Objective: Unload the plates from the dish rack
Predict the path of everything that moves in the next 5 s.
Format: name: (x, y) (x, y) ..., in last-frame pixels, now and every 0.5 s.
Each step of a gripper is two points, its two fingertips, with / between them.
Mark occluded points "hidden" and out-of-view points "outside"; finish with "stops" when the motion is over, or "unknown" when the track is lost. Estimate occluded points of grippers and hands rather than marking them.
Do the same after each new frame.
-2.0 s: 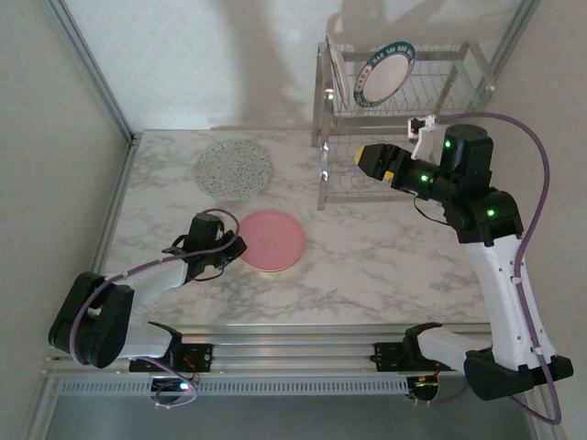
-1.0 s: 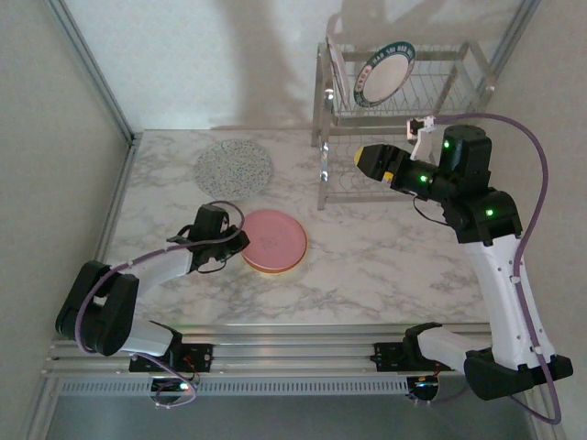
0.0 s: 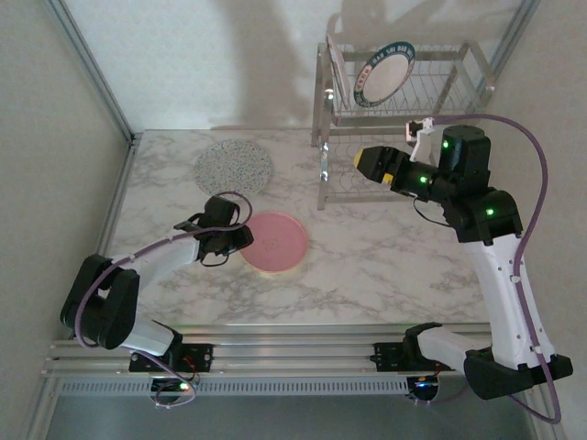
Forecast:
white plate with green rim: (384, 74) (384, 74) (384, 74) (384, 74) (384, 74) (384, 74) (383, 73) (393, 60) (417, 52) (400, 73) (364, 96)
robot's left gripper: (238, 243)/(248, 238) (239, 243)/(252, 238) (229, 231)/(252, 223) (229, 157)/(250, 145) (236, 138)/(255, 128) (237, 138)/(255, 128) (237, 138)/(255, 128) (232, 127)/(245, 118) (237, 113)/(242, 105) (289, 126)/(297, 118) (315, 133)/(324, 127)
robot's right gripper: (356, 159)/(374, 168) (371, 152)/(393, 161) (419, 92)/(449, 105) (415, 67)/(441, 82) (405, 62)/(422, 73) (401, 61)/(410, 68) (405, 67)/(407, 68) (406, 59)/(408, 60) (450, 37)/(453, 38) (437, 77)/(438, 78) (394, 95)/(395, 96)

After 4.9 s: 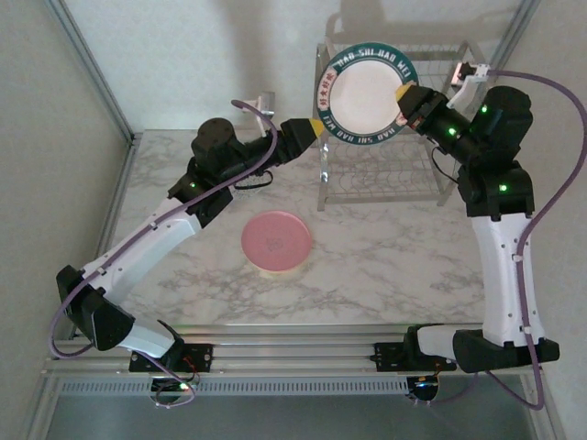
white plate with green rim: (367, 93) (352, 106) (347, 109) (313, 157) (279, 205) (267, 236) (267, 241) (272, 239) stops
robot's left gripper: (314, 133)/(323, 127) (321, 134)/(327, 129) (323, 130)/(323, 130) (301, 133)/(302, 132) (254, 210)/(255, 210) (247, 250)/(248, 249) (249, 251)/(250, 250) (256, 247)/(257, 246) (253, 248)/(258, 244) (247, 250)/(254, 244) (242, 248)/(254, 240)
robot's right gripper: (400, 91)/(401, 92) (382, 103)/(383, 104) (377, 106)/(377, 107) (380, 108)/(394, 118) (370, 129)/(389, 128) (349, 156)/(367, 151) (347, 159)/(366, 153) (347, 158)/(366, 153) (346, 158)/(365, 153) (345, 157)/(363, 152) (354, 148)/(376, 145)

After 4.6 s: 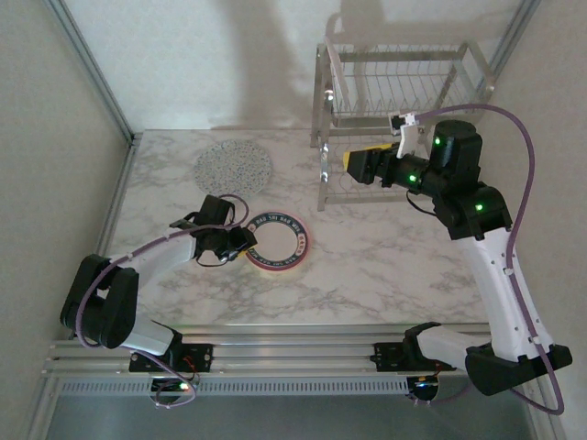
white plate with orange sunburst: (338, 71) (338, 71) (338, 71) (338, 71) (338, 71) (338, 71) (339, 64) (341, 56) (348, 44) (386, 30) (369, 50)
robot's left gripper: (246, 250)/(254, 244) (241, 247)/(254, 238) (234, 212)/(251, 198) (229, 167)/(240, 151) (217, 144)/(225, 129) (217, 141)/(224, 127) (218, 141)/(225, 128) (218, 139)/(224, 126) (221, 135)/(227, 122) (236, 126)/(240, 113) (282, 117)/(287, 106)
robot's right gripper: (345, 156)/(364, 152) (357, 144)/(380, 142) (343, 109)/(372, 102) (331, 75)/(361, 66) (332, 67)/(356, 60) (339, 66)/(352, 62) (350, 59)/(354, 58) (350, 56)/(353, 55) (361, 39)/(364, 39) (406, 17)/(410, 17) (397, 46)/(400, 47)

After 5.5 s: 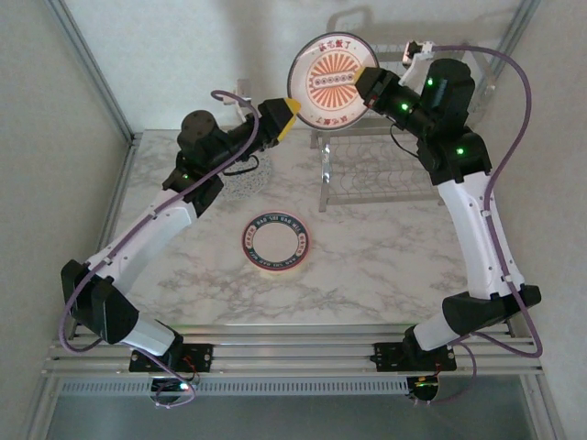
white plate with orange sunburst: (333, 82) (316, 89) (314, 89) (286, 125) (272, 173) (267, 230) (267, 241) (271, 238) stops
robot's left gripper: (295, 117)/(300, 106) (299, 112)/(300, 109) (297, 111)/(297, 110) (263, 126)/(263, 125) (253, 215)/(254, 214) (250, 247)/(251, 246) (253, 251)/(254, 250) (257, 247)/(258, 246) (256, 248)/(261, 244) (252, 250)/(260, 244) (247, 252)/(256, 245)
robot's right gripper: (358, 75)/(359, 76) (339, 81)/(341, 83) (331, 83)/(343, 91) (351, 102)/(375, 103) (353, 132)/(383, 120) (342, 161)/(367, 143) (349, 179)/(375, 164) (361, 176)/(391, 165) stops

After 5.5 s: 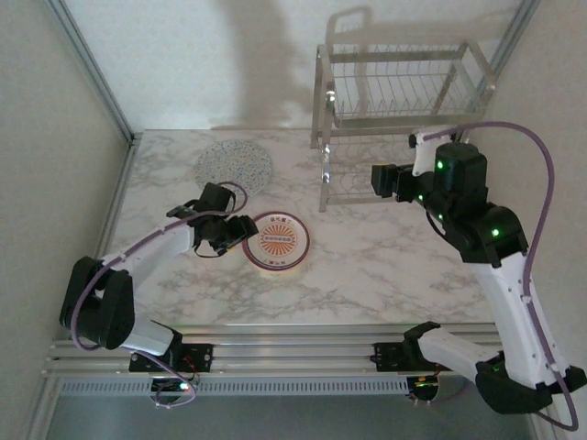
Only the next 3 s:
robot's left gripper: (235, 245)/(253, 233) (174, 213)/(196, 189) (140, 244)/(170, 225) (150, 220)/(181, 208) stops
robot's right gripper: (379, 167)/(415, 162) (412, 215)/(452, 224) (403, 239)/(438, 244) (393, 222)/(425, 225) (390, 215)/(421, 216) (384, 210)/(416, 212) (386, 215)/(416, 217)

